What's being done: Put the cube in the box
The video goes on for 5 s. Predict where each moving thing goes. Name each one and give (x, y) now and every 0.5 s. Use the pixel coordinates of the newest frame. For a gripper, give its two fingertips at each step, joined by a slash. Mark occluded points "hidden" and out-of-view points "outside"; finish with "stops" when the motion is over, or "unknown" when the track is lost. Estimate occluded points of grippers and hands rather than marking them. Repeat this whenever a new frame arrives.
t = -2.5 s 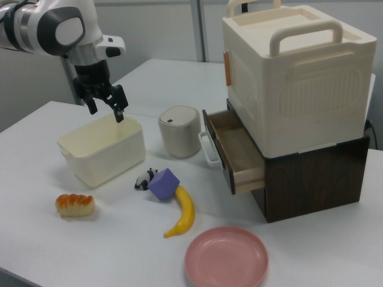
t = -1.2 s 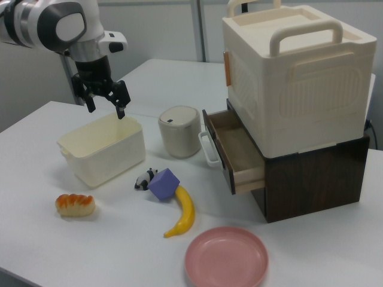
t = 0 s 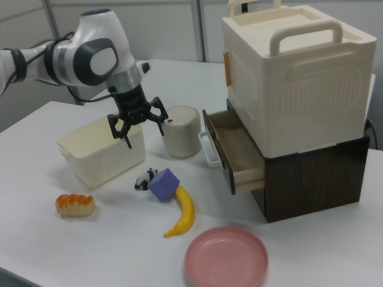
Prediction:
purple cube: (164, 184) (164, 184) (164, 184) (164, 184) (164, 184) (164, 184) (165, 184) (165, 184) (164, 165) (153, 148) (137, 136)
gripper: (163, 135)/(133, 146) (168, 147)/(144, 163) (171, 150)/(154, 168) (176, 154)/(160, 172) (175, 156)/(159, 174) (173, 164)/(158, 181) (173, 172)/(160, 186) (172, 175)/(164, 186) (173, 162)/(164, 173) (160, 139)/(149, 148) (149, 125)/(134, 133)

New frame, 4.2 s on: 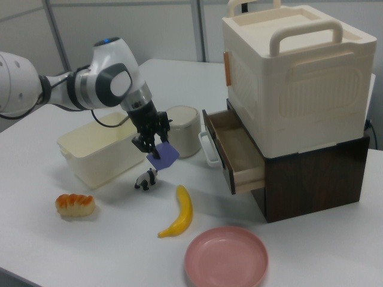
purple cube: (163, 155) (146, 143) (130, 131) (117, 136) (105, 148) (94, 159) (90, 163) stops
gripper: (169, 148)/(160, 158) (158, 131)/(145, 140) (141, 124)/(126, 130) (124, 122)/(109, 126) (103, 122)/(89, 123) (96, 116)/(77, 114) (97, 115)/(74, 112) (99, 112)/(76, 109) (111, 111)/(89, 106) (118, 118)/(98, 113) (124, 121)/(103, 114)

